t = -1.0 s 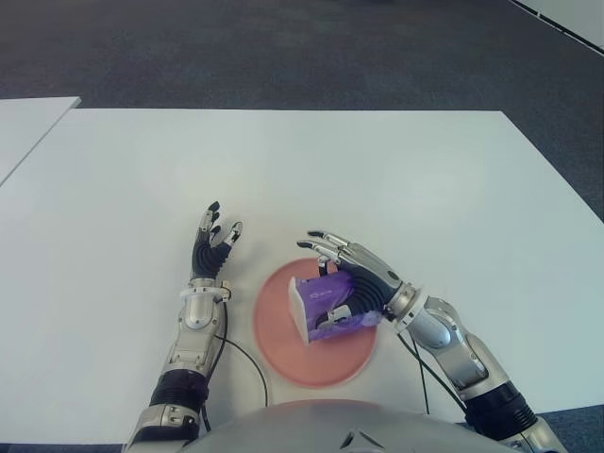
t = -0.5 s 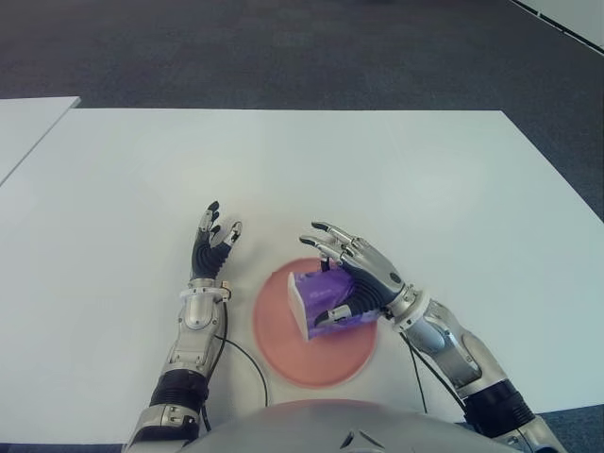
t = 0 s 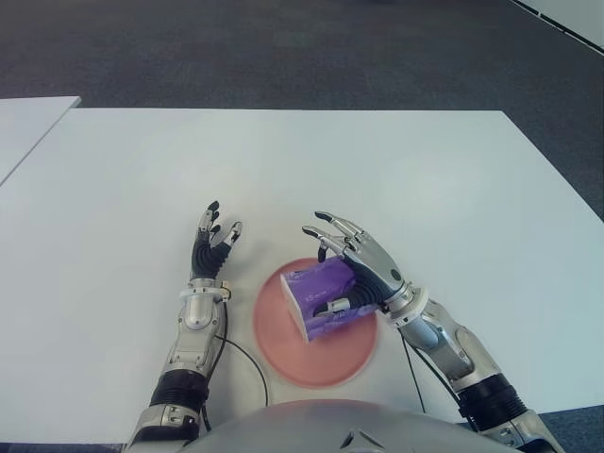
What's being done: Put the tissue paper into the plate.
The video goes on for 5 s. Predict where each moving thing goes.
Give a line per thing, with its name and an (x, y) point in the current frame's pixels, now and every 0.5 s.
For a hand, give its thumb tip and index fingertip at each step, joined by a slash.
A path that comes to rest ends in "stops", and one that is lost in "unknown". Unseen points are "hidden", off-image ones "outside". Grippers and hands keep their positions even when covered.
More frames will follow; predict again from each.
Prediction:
right robot hand: (313, 312)/(303, 228) (311, 307)/(303, 215) (309, 300)/(304, 207) (327, 270)/(320, 187) (366, 178)/(377, 100) (414, 143)/(445, 93) (404, 150)/(429, 114) (397, 169)/(418, 144) (386, 202)/(401, 185) (388, 212)/(403, 197) (388, 218)/(406, 200)

